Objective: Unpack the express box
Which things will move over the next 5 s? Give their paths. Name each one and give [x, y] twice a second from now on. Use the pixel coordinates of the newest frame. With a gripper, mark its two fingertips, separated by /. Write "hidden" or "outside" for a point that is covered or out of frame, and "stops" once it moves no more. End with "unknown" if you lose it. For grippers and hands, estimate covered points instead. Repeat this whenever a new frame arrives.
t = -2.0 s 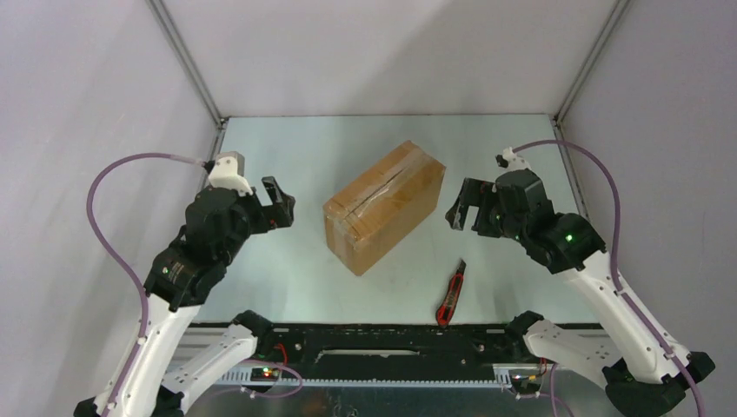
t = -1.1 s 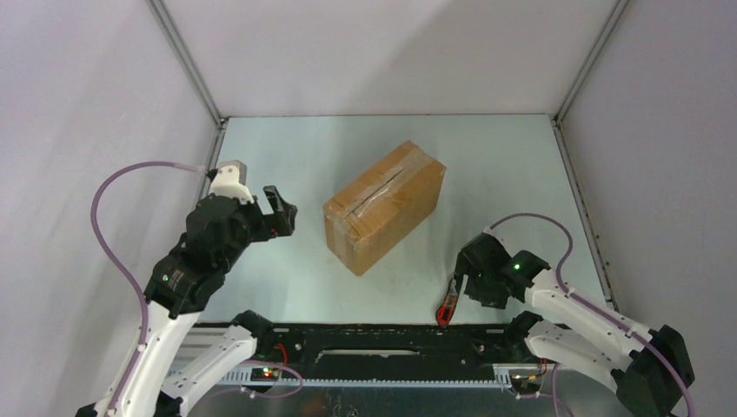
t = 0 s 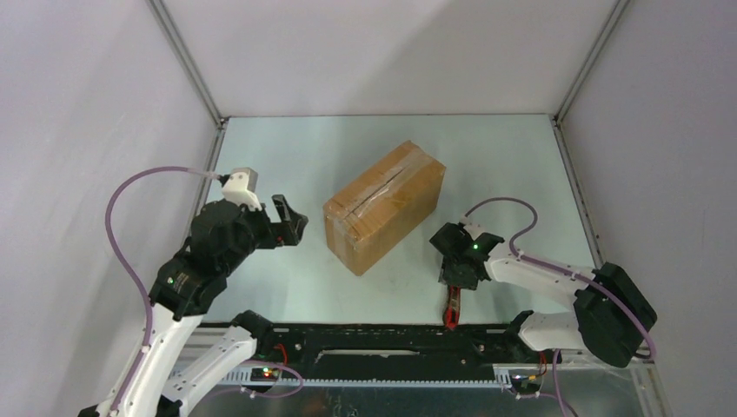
red and black utility knife: [453, 297] [452, 296] [450, 296] [441, 242] [427, 216] [411, 204] [403, 188] [408, 166] [406, 148] [402, 143] [400, 146]
robot's left gripper: [271, 218]/[306, 217] [276, 224]/[309, 224] [287, 229]/[318, 231] [312, 224]/[335, 229] [360, 211]/[381, 219] [378, 206]/[396, 214] [389, 213]/[398, 217] [406, 198]/[407, 199] [412, 173]/[412, 172] stops
robot's right gripper: [446, 281]/[460, 285] [446, 284]/[462, 287] [445, 283]/[455, 285] [442, 225]/[453, 227] [409, 182]/[421, 184] [400, 179]/[412, 181] [399, 175]/[410, 177] [387, 169]/[415, 174] [398, 156]/[413, 159] [393, 150]/[404, 152] [397, 150]/[398, 150]

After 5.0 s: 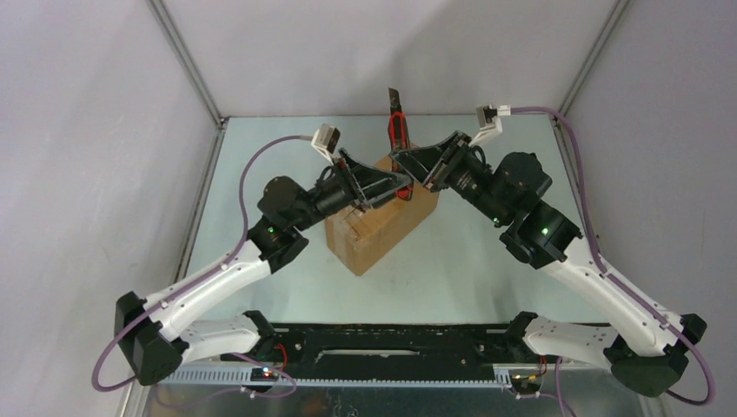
taped cardboard box: [383, 207] [383, 207] [383, 207] [383, 207] [383, 207] [383, 207] [383, 207] [383, 207] [382, 207] [370, 210] [352, 221]
red and black utility knife: [400, 146] [402, 182] [390, 208] [385, 212] [383, 209] [381, 206] [391, 199] [457, 174] [462, 177] [446, 205] [452, 230]
robot's left gripper: [411, 182]/[410, 177] [375, 186]/[378, 188] [377, 185]/[378, 187] [374, 183]/[374, 183] [363, 180]/[363, 180] [357, 176]/[357, 176] [357, 186]/[360, 181] [319, 221]/[340, 210] [313, 226]/[337, 211] [305, 205]/[327, 192] [283, 194]/[311, 180]
robot's right gripper: [397, 151]/[398, 152] [400, 189]/[401, 188] [385, 217]/[386, 215] [380, 216]/[383, 213] [366, 207]/[375, 206] [363, 203]/[365, 203] [380, 199]/[383, 200] [457, 171]/[462, 173] [457, 173]/[463, 174] [434, 211]/[440, 210] [431, 246]/[437, 245]

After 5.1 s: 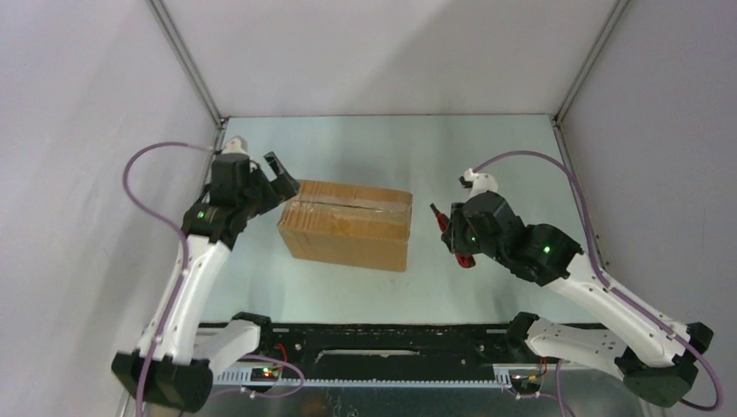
taped cardboard box: [347, 225] [351, 222] [351, 220] [351, 223] [355, 225] [365, 228] stops
red and black utility knife: [454, 237] [431, 197] [427, 212] [429, 219] [394, 202] [383, 213] stops
robot's left gripper: [267, 200]/[296, 184] [284, 218]/[301, 196] [285, 184]/[304, 167] [281, 191]/[305, 176] [319, 219]/[340, 208] [331, 226]/[348, 220] [328, 228]/[347, 222] [324, 220]/[345, 213] [324, 205]/[344, 197] [328, 204]/[348, 196] [332, 197]/[354, 191]
robot's right gripper: [446, 235]/[452, 234] [423, 194]/[429, 192] [414, 219]/[420, 216] [427, 220]/[433, 218] [381, 201]/[388, 198] [384, 217]/[390, 212] [385, 226]/[390, 221] [383, 228]/[389, 223] [387, 225]/[393, 220] stops

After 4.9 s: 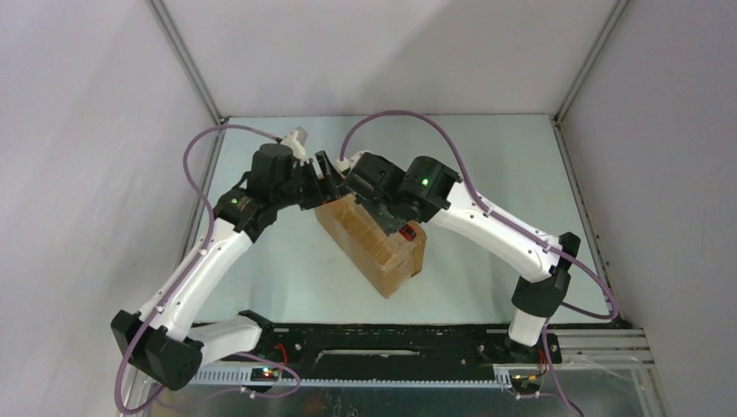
red and black utility knife: [386, 213] [386, 214] [385, 214] [385, 215] [395, 224] [404, 230] [406, 235] [411, 239] [415, 241] [418, 246] [424, 254]
robot's left gripper: [331, 195]/[353, 188] [334, 202]/[359, 197] [346, 203]/[367, 201] [357, 205]/[361, 204] [357, 205]/[360, 204] [361, 199]/[368, 198] [385, 207]/[387, 206] [389, 214]/[391, 213] [390, 215]/[391, 215] [380, 214]/[380, 214] [369, 206]/[370, 205]
robot's right gripper: [389, 223]/[394, 218] [388, 224]/[393, 220] [387, 225]/[393, 220] [387, 226]/[393, 222] [397, 236]/[402, 231] [405, 240]/[410, 235] [405, 242]/[411, 238] [413, 248]/[418, 243] [416, 249]/[422, 244] [418, 254]/[423, 250] [422, 261]/[428, 257]

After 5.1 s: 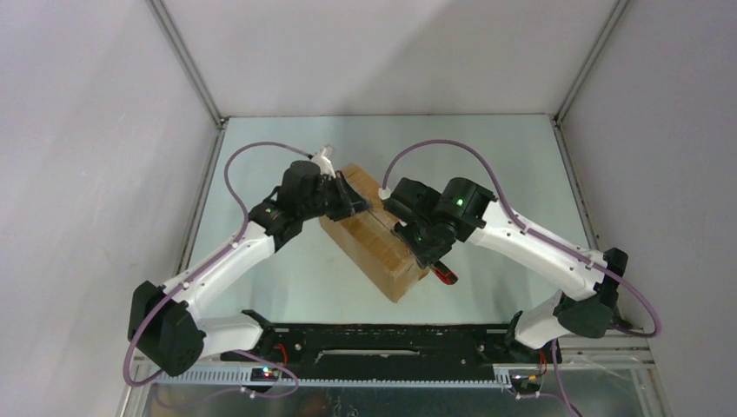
robot's left gripper: [369, 206]/[369, 205] [385, 217]/[387, 216] [398, 216]/[401, 214] [411, 228]/[411, 228] [411, 226]/[411, 226] [407, 226]/[407, 226] [407, 228]/[408, 228] [406, 224]/[406, 224] [401, 225]/[402, 225] [394, 222]/[395, 222] [380, 220]/[390, 221]

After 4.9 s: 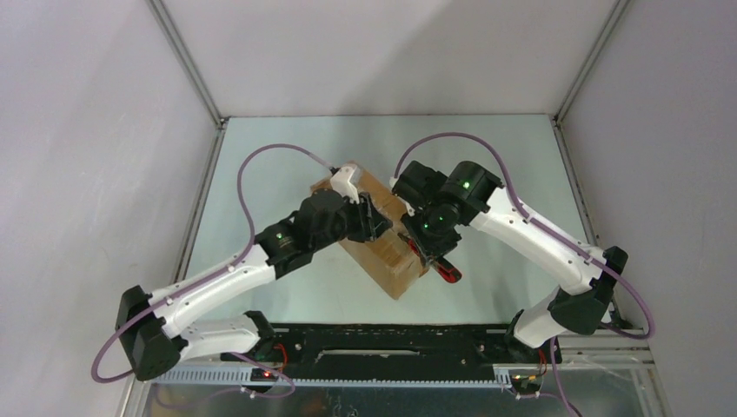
robot's left gripper: [380, 220]/[390, 222] [397, 223]/[404, 222] [410, 226]/[415, 224] [416, 230]/[416, 230] [413, 228]/[413, 228] [407, 230]/[407, 230] [392, 223]/[399, 224] [390, 222]/[398, 224] [387, 221]/[397, 223] [382, 217]/[391, 216] [408, 215]/[415, 212]
robot's right gripper: [427, 262]/[434, 259] [429, 262]/[435, 259] [429, 262]/[435, 259] [426, 258]/[432, 256] [426, 247]/[432, 245] [422, 247]/[428, 246] [416, 247]/[422, 245] [419, 250]/[425, 248] [424, 258]/[430, 255] stops

